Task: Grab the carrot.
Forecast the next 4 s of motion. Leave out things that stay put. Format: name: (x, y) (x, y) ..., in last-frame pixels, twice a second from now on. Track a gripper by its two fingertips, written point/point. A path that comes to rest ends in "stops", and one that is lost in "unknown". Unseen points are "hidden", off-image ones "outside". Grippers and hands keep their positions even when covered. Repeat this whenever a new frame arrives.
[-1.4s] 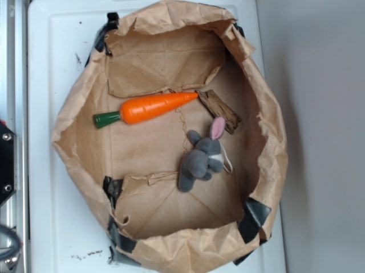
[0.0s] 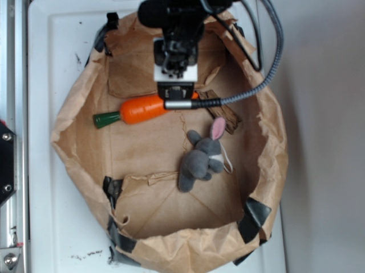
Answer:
orange toy carrot: (147, 109) (147, 109) (147, 102) (148, 97) (149, 100) (150, 105) (150, 106) (151, 104) (154, 96)
robot's right gripper: (178, 14)/(177, 79) (157, 75)/(153, 130) (155, 69)/(150, 117) (158, 49)/(157, 88) (151, 59)/(151, 84) (144, 49)/(139, 101) (147, 47)/(144, 99) (164, 70)/(163, 116) (168, 76)/(169, 111)

